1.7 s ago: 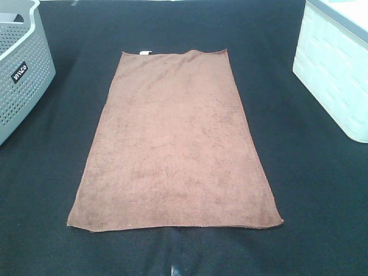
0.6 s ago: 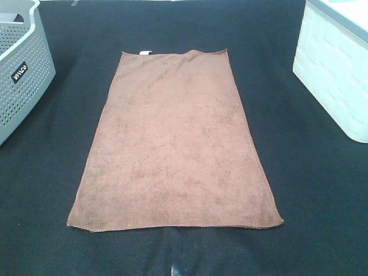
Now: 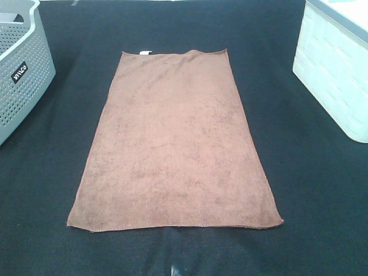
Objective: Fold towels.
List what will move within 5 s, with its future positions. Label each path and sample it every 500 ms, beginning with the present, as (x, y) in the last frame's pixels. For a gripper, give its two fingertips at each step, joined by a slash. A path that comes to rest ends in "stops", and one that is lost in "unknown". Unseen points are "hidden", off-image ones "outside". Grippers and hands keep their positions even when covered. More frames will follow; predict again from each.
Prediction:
left gripper: outside outside outside outside outside outside outside outside (74, 174)/(39, 201) (102, 187)/(68, 210) (117, 191)/(94, 205)
right gripper: outside outside outside outside outside outside outside outside (288, 177)/(331, 189) (260, 188)/(294, 203) (250, 192)/(272, 205)

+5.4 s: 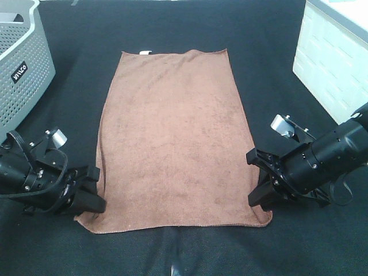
brown towel: (175, 144) (174, 152) (172, 178) (169, 152) (168, 131) (167, 111) (169, 106) (170, 110) stops
left gripper: (105, 205)/(102, 209) (89, 220)/(86, 225) (59, 265)/(56, 271) (72, 192)/(70, 197) (93, 118)/(90, 123) (106, 67)/(103, 71) (122, 60)/(117, 64) (128, 65)/(116, 72) (121, 85)/(99, 94) (113, 105)/(82, 116) (110, 116)/(75, 127)
right gripper: (250, 200)/(260, 206) (265, 206)/(269, 210) (287, 253)/(292, 258) (271, 176)/(275, 181) (253, 109)/(257, 111) (236, 68)/(239, 70) (227, 64)/(233, 66) (225, 71)/(240, 75) (228, 83)/(251, 89) (231, 95)/(262, 103) (233, 109)/(267, 119)

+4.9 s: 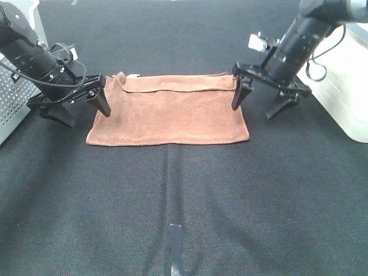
brown towel: (170, 110) (170, 110) (171, 110) (167, 124) (163, 139) (160, 115) (160, 111) (160, 111) (160, 111) (149, 108) (138, 98)
left gripper: (108, 115)/(72, 126) (120, 123)/(89, 133) (114, 131)/(110, 132) (98, 145)/(94, 146) (82, 159)/(78, 160) (90, 107)/(86, 108) (98, 101)/(95, 102) (112, 94)/(76, 104) (119, 102)/(85, 106) (100, 94)/(88, 96) (107, 61)/(101, 62)
right gripper: (234, 108)/(269, 118) (226, 117)/(257, 128) (232, 130)/(237, 129) (241, 146)/(246, 145) (251, 162)/(255, 162) (239, 108)/(243, 108) (232, 104)/(236, 104) (219, 103)/(249, 112) (218, 102)/(251, 112) (218, 103)/(251, 113) (219, 99)/(253, 110)

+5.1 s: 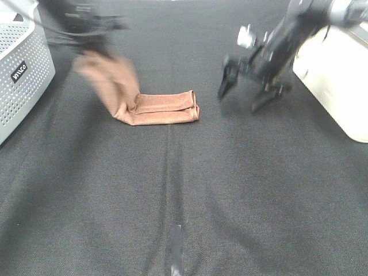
brown towel: (136, 97) (161, 101) (168, 103) (168, 103) (168, 104) stops
left gripper: (110, 55)/(104, 56) (163, 69)/(154, 74) (191, 68)/(160, 84) (139, 12)/(106, 29) (122, 8)/(90, 23) (119, 9)/(87, 24) (114, 16)/(79, 28) outside outside outside outside
right gripper: (220, 98)/(253, 110) (228, 76)/(264, 85) (227, 74)/(263, 85) (166, 40)/(197, 63) (140, 70)/(169, 91) (180, 80)/(204, 102) (198, 80)/(230, 93) (224, 48)/(264, 55) outside outside outside

